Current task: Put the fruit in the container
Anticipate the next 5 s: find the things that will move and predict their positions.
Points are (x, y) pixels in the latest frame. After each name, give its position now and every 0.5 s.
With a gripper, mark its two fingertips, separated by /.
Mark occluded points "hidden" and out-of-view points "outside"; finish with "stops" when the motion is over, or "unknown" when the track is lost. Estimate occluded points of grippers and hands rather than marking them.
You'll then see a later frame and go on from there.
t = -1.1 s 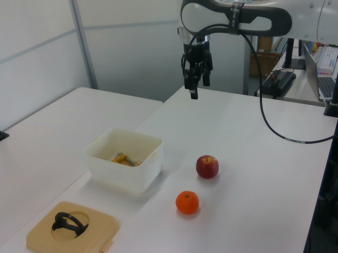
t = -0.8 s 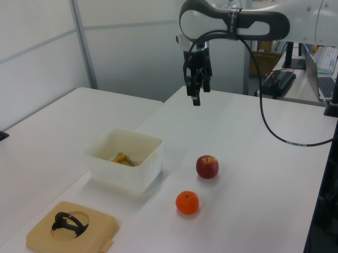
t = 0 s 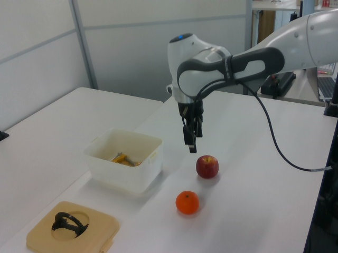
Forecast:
red apple: (207, 167) (207, 167) (207, 167) (207, 167) (185, 146) (149, 126) (142, 139) (142, 157) (142, 161) stops
gripper: (199, 136)/(193, 150) (208, 148)/(204, 164) (210, 155)/(208, 172) (209, 159)/(208, 175) (191, 135)/(183, 149) (155, 122)/(140, 131) (151, 129)/(134, 138) (182, 135)/(169, 149) (200, 166)/(195, 185) (198, 184)/(196, 205) (193, 190)/(192, 209)

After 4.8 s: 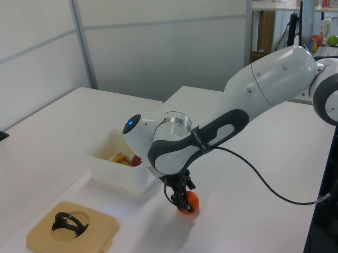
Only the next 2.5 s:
orange: (187, 202) (182, 196) (153, 154) (134, 147) hidden hidden
gripper: (193, 189)/(191, 211) (189, 188)/(188, 205) (163, 142)/(155, 154) (148, 130)/(135, 140) (173, 119)/(158, 133) (197, 94)/(183, 106)

